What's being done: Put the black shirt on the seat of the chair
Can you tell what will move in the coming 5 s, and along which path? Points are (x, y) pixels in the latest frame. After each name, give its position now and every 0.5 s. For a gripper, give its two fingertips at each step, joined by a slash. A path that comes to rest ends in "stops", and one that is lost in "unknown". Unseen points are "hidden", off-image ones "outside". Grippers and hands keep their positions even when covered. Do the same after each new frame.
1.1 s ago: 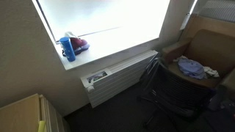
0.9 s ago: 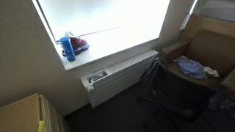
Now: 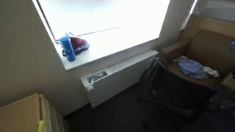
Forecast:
robot gripper: (228, 77)/(231, 80) (211, 69)/(213, 72) (198, 60)/(200, 63) (181, 51)/(183, 54) (169, 58)/(171, 63) (163, 61)/(166, 65) (161, 64)/(164, 69) (161, 65)/(163, 69) (162, 65)/(163, 67) (164, 58)/(166, 62) (162, 57)/(165, 62)

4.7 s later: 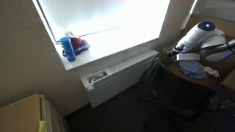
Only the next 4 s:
dark shirt: (152, 75) (152, 75) (152, 75) (152, 75) (158, 64) (168, 49) (183, 36) (208, 40) (219, 65)
robot gripper: (165, 55)/(167, 59) (159, 59)/(162, 64) (159, 61)/(161, 64) (159, 62)/(160, 63) (169, 45)/(171, 46) (183, 25)/(185, 26) (199, 10)/(200, 11) outside outside

